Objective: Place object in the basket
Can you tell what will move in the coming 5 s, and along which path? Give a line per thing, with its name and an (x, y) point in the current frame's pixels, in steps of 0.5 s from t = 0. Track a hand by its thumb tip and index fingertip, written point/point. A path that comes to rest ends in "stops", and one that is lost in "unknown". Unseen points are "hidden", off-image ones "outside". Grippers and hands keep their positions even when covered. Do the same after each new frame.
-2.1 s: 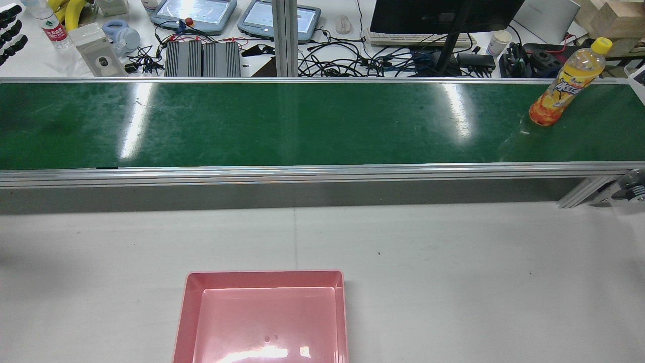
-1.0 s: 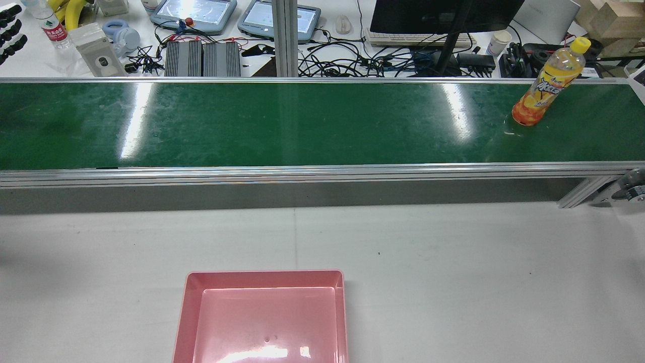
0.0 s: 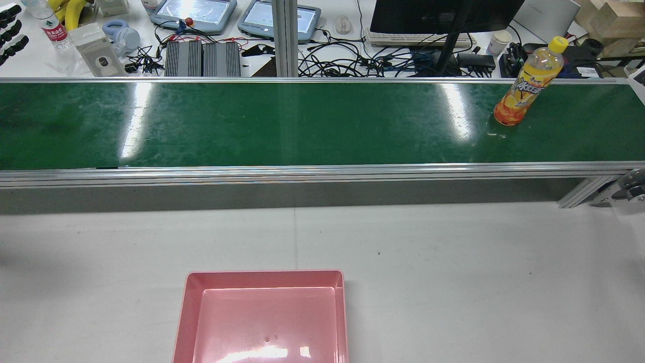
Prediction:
orange drink bottle with yellow cap: (529, 83) (519, 83) (508, 83) (497, 83) (490, 82) (478, 82) (467, 82) (456, 82) (446, 82) (441, 82) (430, 82)

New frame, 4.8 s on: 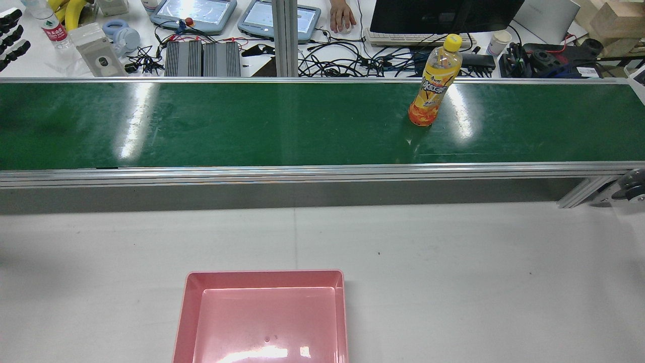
orange drink bottle with yellow cap: (435, 82) (419, 82) (406, 81) (401, 81) (392, 81) (381, 81) (364, 81) (355, 81) (345, 81) (332, 81) (324, 81)

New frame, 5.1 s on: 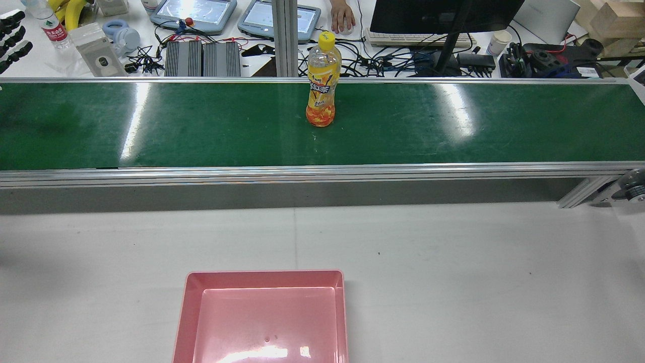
orange drink bottle with yellow cap: (322, 81) (311, 81) (299, 81) (286, 81) (271, 81) (263, 81) (253, 81) (241, 81) (228, 80) (215, 80) (205, 80)
left hand (five-fingered robot hand): (1, 88)/(24, 13) (1, 87)/(24, 13) (1, 87)/(24, 13) (1, 84)/(22, 11) (0, 73)/(16, 2) (0, 70)/(25, 0) (27, 87)/(53, 12) (61, 104)/(85, 23) (92, 105)/(113, 27) (123, 106)/(141, 32) (137, 109)/(155, 37)

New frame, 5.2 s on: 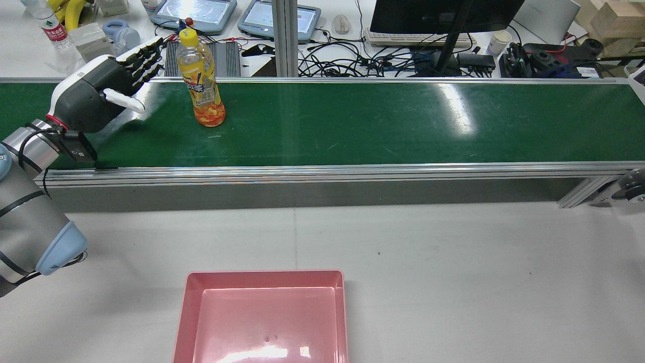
orange drink bottle with yellow cap: (201, 80) (190, 80) (177, 79) (168, 78) (178, 83) (199, 93) (219, 103) (234, 148) (240, 181) (241, 254) (246, 279)
left hand (five-fingered robot hand): (143, 110)/(161, 39) (155, 105)/(171, 37) (168, 103)/(186, 37) (186, 104)/(199, 55) (202, 107)/(211, 79) (215, 114)/(226, 95) (228, 121)/(242, 111) (237, 173)/(252, 163) (240, 209)/(255, 199) (239, 288)/(255, 275) (259, 324)/(296, 268)

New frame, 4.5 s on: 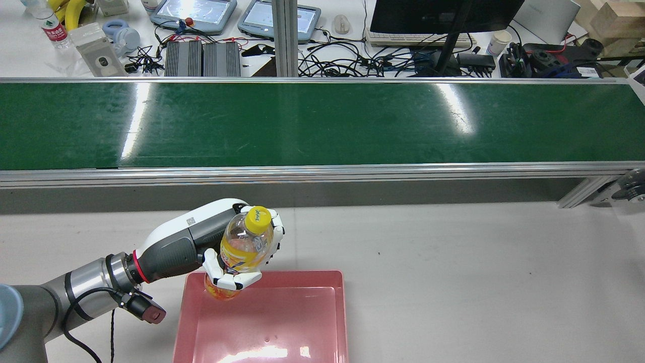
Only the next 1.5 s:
orange drink bottle with yellow cap: (241, 253) (246, 277) (254, 318) (213, 345)
left hand (five-fingered robot hand): (238, 286)/(253, 275) (262, 322)/(294, 268) (210, 362)/(319, 268) (175, 362)/(289, 258)

